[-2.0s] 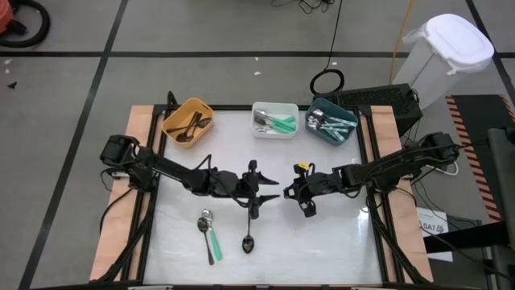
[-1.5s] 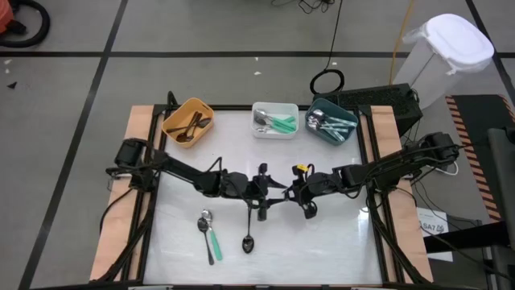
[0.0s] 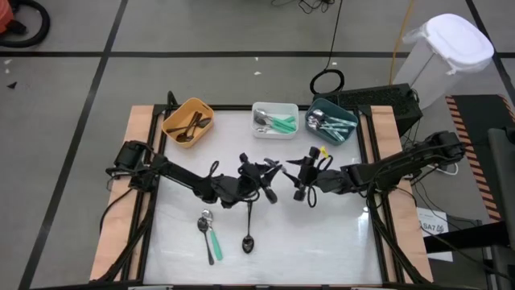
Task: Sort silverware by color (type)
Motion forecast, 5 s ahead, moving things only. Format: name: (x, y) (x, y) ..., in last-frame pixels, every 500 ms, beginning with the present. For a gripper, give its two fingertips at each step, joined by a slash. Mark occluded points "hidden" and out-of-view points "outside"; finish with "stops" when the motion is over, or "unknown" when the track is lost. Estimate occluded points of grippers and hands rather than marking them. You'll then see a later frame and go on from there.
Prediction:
green-handled spoon: (276, 165) (274, 163) (274, 166) (286, 174) (285, 198) (281, 208) (280, 211) (280, 214) (279, 211) (279, 190) (280, 173)
robot's left gripper: (280, 163)/(281, 165) (278, 160)/(280, 162) (280, 162)/(281, 164) (280, 164)/(286, 180) (289, 188)/(286, 205) (288, 205)/(284, 216) (285, 214)/(281, 222) (287, 218)/(283, 225) (286, 219)/(285, 222) (292, 189)/(292, 191) (289, 168)/(290, 170)
robot's right gripper: (283, 170)/(286, 161) (282, 170)/(286, 161) (284, 166)/(285, 163) (296, 174)/(296, 172) (293, 201)/(293, 198) (289, 213)/(288, 210) (288, 218)/(286, 215) (288, 218)/(287, 216) (289, 218)/(287, 216) (286, 199)/(284, 190) (287, 179)/(289, 168)

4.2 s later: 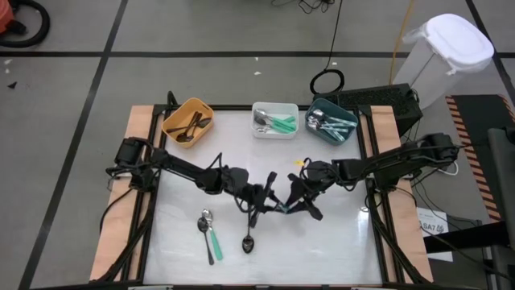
green-handled spoon: (278, 209) (279, 174) (280, 174) (282, 175) (285, 148) (281, 116) (276, 115) (272, 118) stops
robot's left gripper: (288, 211)/(287, 214) (290, 170)/(291, 172) (289, 170)/(290, 172) (289, 170)/(290, 172) (269, 160)/(274, 171) (256, 146)/(260, 157) (249, 137)/(254, 148) (250, 138)/(255, 149) (251, 138)/(255, 149) (253, 140)/(256, 152) (253, 151)/(256, 163)
robot's right gripper: (286, 213)/(283, 209) (288, 180)/(289, 169) (285, 180)/(287, 169) (285, 176)/(286, 172) (286, 156)/(288, 152) (286, 124)/(287, 121) (285, 120)/(286, 116) (289, 124)/(290, 121) (290, 124)/(292, 119) (288, 126)/(290, 119) (292, 169)/(292, 161)

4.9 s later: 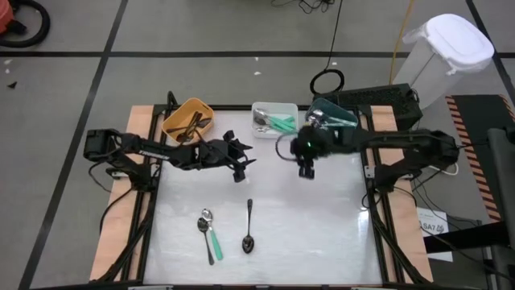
black spoon: (249, 227) (249, 227) (249, 227) (249, 227) (249, 227) (249, 227) (249, 227) (249, 226) (250, 224) (250, 200) (242, 164)
robot's left gripper: (253, 148)/(256, 159) (255, 173)/(256, 185) (254, 197)/(253, 210) (249, 210)/(242, 222) (253, 225)/(243, 232) (253, 225)/(242, 229) (250, 225)/(243, 227) (248, 225)/(247, 225) (249, 220)/(249, 220) (252, 202)/(252, 202) (241, 170)/(241, 170)
robot's right gripper: (291, 158)/(292, 150) (290, 193)/(290, 185) (287, 210)/(286, 202) (285, 218)/(284, 210) (287, 225)/(285, 217) (287, 226)/(286, 218) (287, 226)/(285, 218) (287, 222)/(284, 213) (298, 216)/(296, 207) (299, 213)/(297, 204) (299, 211)/(296, 202)

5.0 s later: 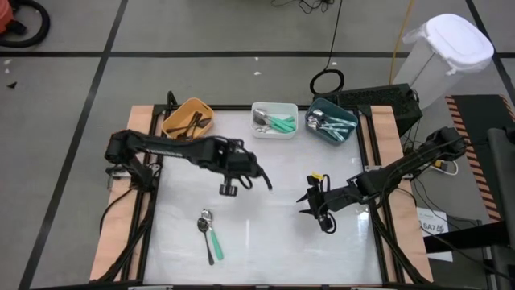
black spoon: (242, 164) (222, 129) (197, 118) (195, 121) (193, 124) (192, 127) (192, 127) (192, 127) (192, 127) (192, 127) hidden
robot's left gripper: (241, 170)/(241, 170) (222, 136)/(223, 137) (207, 112)/(207, 112) (199, 117)/(199, 117) (191, 119)/(191, 119) (190, 120)/(190, 120) (189, 119)/(189, 119) (191, 118)/(191, 119) (189, 119)/(189, 119) (187, 117)/(188, 119) (192, 125)/(193, 127)
robot's right gripper: (299, 211)/(296, 202) (299, 205)/(297, 196) (302, 196)/(300, 188) (302, 195)/(300, 187) (301, 193)/(299, 185) stops

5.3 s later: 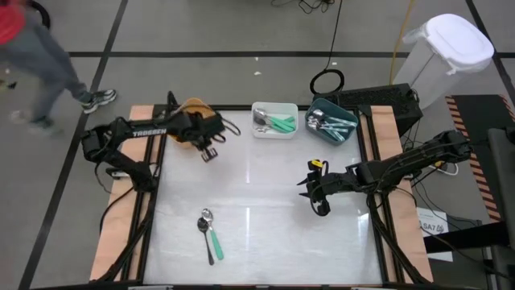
green-handled spoon: (212, 234) (212, 234) (212, 234) (212, 234) (212, 234) (213, 234) (214, 233) (222, 224) (235, 211) (245, 201) (253, 194)
robot's left gripper: (202, 138)/(203, 140) (215, 167)/(216, 170) (218, 189)/(218, 192) (217, 221)/(216, 224) (218, 233)/(213, 239) (218, 231)/(212, 237) (217, 230)/(214, 233) (223, 225)/(221, 226) (238, 211)/(237, 212) (249, 191)/(249, 193) (256, 193)/(256, 195)
robot's right gripper: (298, 193)/(297, 185) (298, 193)/(297, 185) (294, 197)/(294, 189) (283, 223)/(282, 215) (281, 238)/(280, 230) (272, 258)/(271, 248) (265, 270)/(264, 260) (264, 272)/(263, 262) (261, 240)/(262, 231) (273, 216)/(274, 208) (278, 210)/(277, 203)

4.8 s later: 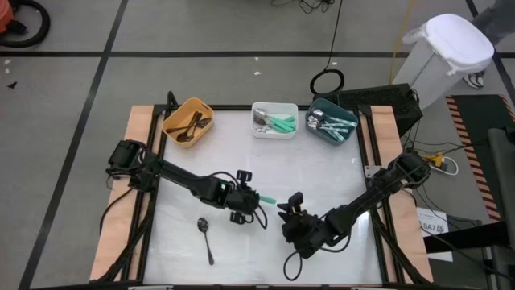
green-handled spoon: (251, 196) (255, 191) (257, 193) (258, 195) (259, 197) (256, 198) (256, 198) (256, 198) (256, 198) (257, 196) (261, 188)
robot's left gripper: (254, 193)/(253, 195) (257, 189)/(257, 191) (265, 183)/(265, 185) (266, 188)/(265, 190) (265, 195)/(264, 197) (264, 197)/(264, 200) (264, 196)/(264, 199) (264, 197)/(264, 199) (262, 196)/(262, 199) (263, 195)/(263, 198) (260, 178)/(261, 188)
robot's right gripper: (278, 212)/(277, 205) (280, 206)/(279, 199) (282, 193)/(284, 185) (279, 196)/(281, 188) (273, 203)/(276, 195) (271, 203)/(272, 198) (270, 202)/(272, 197) (269, 203)/(272, 195) (270, 204)/(272, 196) (270, 202)/(272, 198) (277, 192)/(278, 188)

